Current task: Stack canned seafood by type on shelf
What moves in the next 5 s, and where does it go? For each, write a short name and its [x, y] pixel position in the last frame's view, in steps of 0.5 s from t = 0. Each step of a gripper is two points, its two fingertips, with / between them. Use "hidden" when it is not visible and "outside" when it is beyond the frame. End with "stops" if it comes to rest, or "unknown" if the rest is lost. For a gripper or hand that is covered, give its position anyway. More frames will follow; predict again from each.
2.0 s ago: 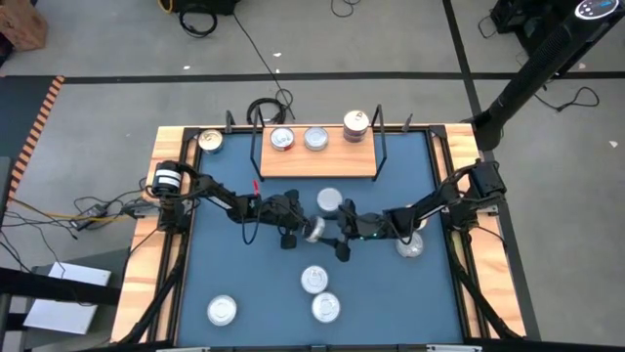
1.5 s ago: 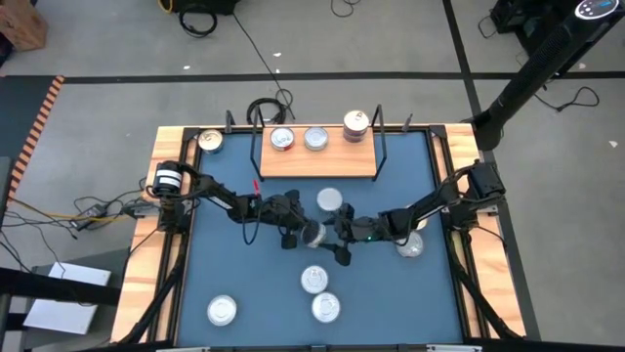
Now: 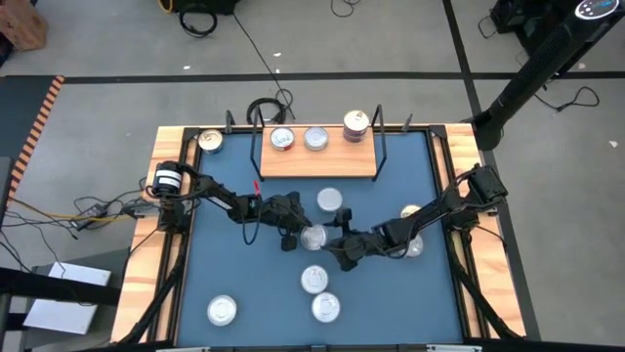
green-label seafood can: [313, 237] [313, 238] [312, 239] [311, 242] [310, 245] [311, 247] [311, 251] stops
robot's left gripper: [313, 229]/[313, 229] [313, 230]/[313, 230] [313, 230]/[313, 231] [312, 231]/[312, 231] [313, 233]/[313, 233] [314, 234]/[314, 234] [310, 238]/[310, 238] [303, 238]/[303, 238] [299, 248]/[299, 248] stops
robot's right gripper: [325, 243]/[323, 221] [326, 242]/[321, 224] [324, 242]/[321, 234] [323, 244]/[322, 238] [319, 250]/[318, 245] [322, 246]/[322, 245] [323, 243]/[323, 239] [324, 250]/[324, 240] [328, 252]/[327, 246] [321, 249]/[321, 247] [319, 249]/[319, 245]

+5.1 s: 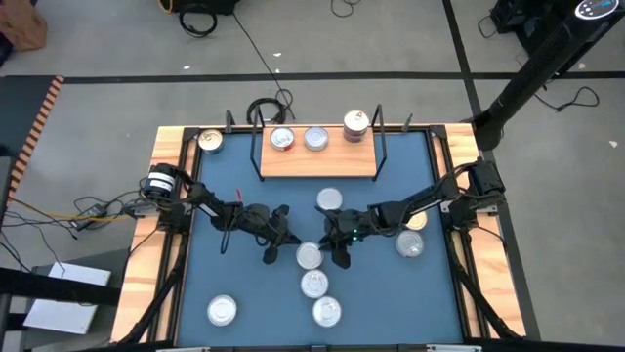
green-label seafood can: [310, 256] [310, 256] [312, 250] [320, 241] [327, 232] stops
robot's right gripper: [319, 250]/[319, 244] [319, 248]/[321, 240] [318, 242]/[320, 236] [324, 221]/[324, 220] [328, 220]/[329, 217] [334, 245]/[333, 235] [333, 240]/[332, 236] [326, 237]/[326, 237] [320, 231]/[320, 231] stops

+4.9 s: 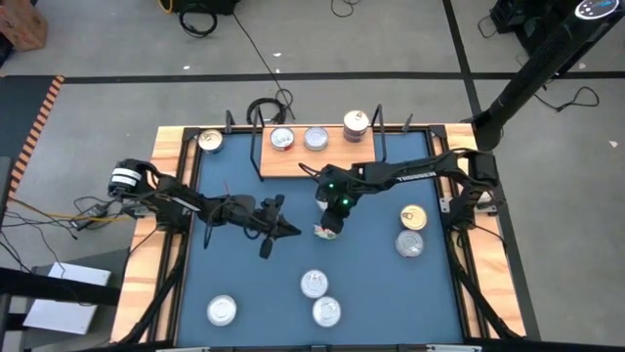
green-label seafood can: [326, 229] [326, 225] [324, 222] [320, 220] [321, 219] [323, 218] [324, 217] [324, 215] [321, 188] [319, 160] [316, 137]
robot's right gripper: [324, 229]/[324, 229] [323, 219]/[323, 219] [322, 217]/[324, 213] [319, 212]/[324, 201] [323, 225]/[330, 209] [321, 230]/[329, 214] [326, 226]/[332, 215] [326, 224]/[328, 215] [320, 182]/[321, 172] [316, 148]/[315, 140] [317, 140]/[316, 131]

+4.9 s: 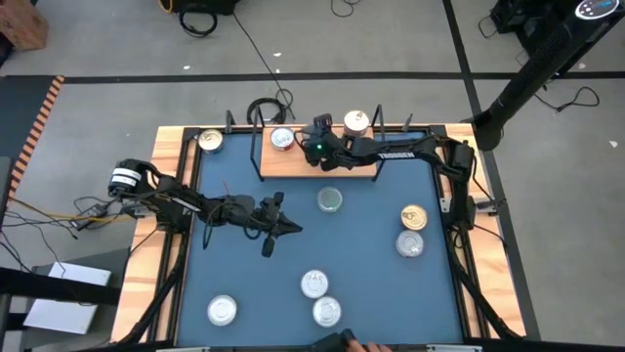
robot's left gripper: [302, 230]/[302, 230] [302, 230]/[302, 230] [302, 231]/[302, 231] [302, 231]/[302, 231] [301, 235]/[301, 235] [300, 241]/[299, 244] [301, 245]/[299, 254] [306, 254]/[306, 265] [309, 262]/[310, 272] [309, 268]/[311, 277] [309, 261]/[309, 264]
robot's right gripper: [317, 141]/[316, 133] [320, 145]/[318, 128] [323, 147]/[322, 130] [322, 146]/[321, 129] [326, 149]/[327, 133] [320, 181]/[320, 180] [333, 197]/[333, 196] stops

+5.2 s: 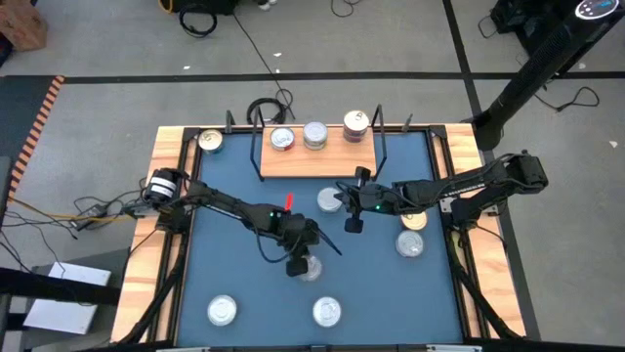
red-label seafood can: [309, 267] [304, 257] [304, 256] [302, 248] [300, 241] [299, 228] [298, 219] [298, 219] [298, 221] [298, 225] [299, 229]
robot's left gripper: [308, 253]/[308, 254] [302, 234]/[302, 234] [304, 247]/[304, 247] [302, 239]/[302, 239] [301, 235]/[301, 235] [301, 215]/[301, 215] [303, 209]/[303, 209] [287, 214]/[287, 214] stops
robot's right gripper: [335, 197]/[335, 196] [335, 197]/[335, 197] [332, 205]/[332, 204] [332, 211]/[332, 210] [333, 216]/[333, 214] [328, 216]/[328, 213] [318, 218]/[318, 215] [307, 231]/[306, 223] [308, 231]/[306, 224] [309, 226]/[309, 225] [303, 240]/[303, 240]

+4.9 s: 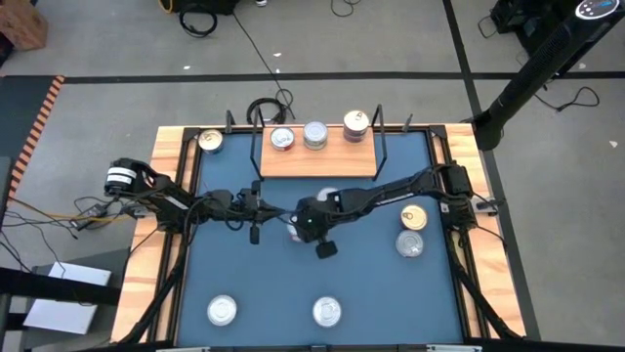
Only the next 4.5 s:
robot's left gripper: [285, 212]/[285, 212] [285, 212]/[285, 212] [285, 212]/[285, 212] [285, 212]/[285, 212] [284, 222]/[284, 226] [298, 220]/[298, 237] [301, 221]/[300, 239] [301, 223]/[300, 239] [303, 225]/[302, 239] [306, 227]/[305, 238]
robot's right gripper: [304, 237]/[304, 237] [303, 239]/[303, 239] [306, 235]/[306, 235] [305, 234]/[306, 229] [305, 231]/[306, 224] stops

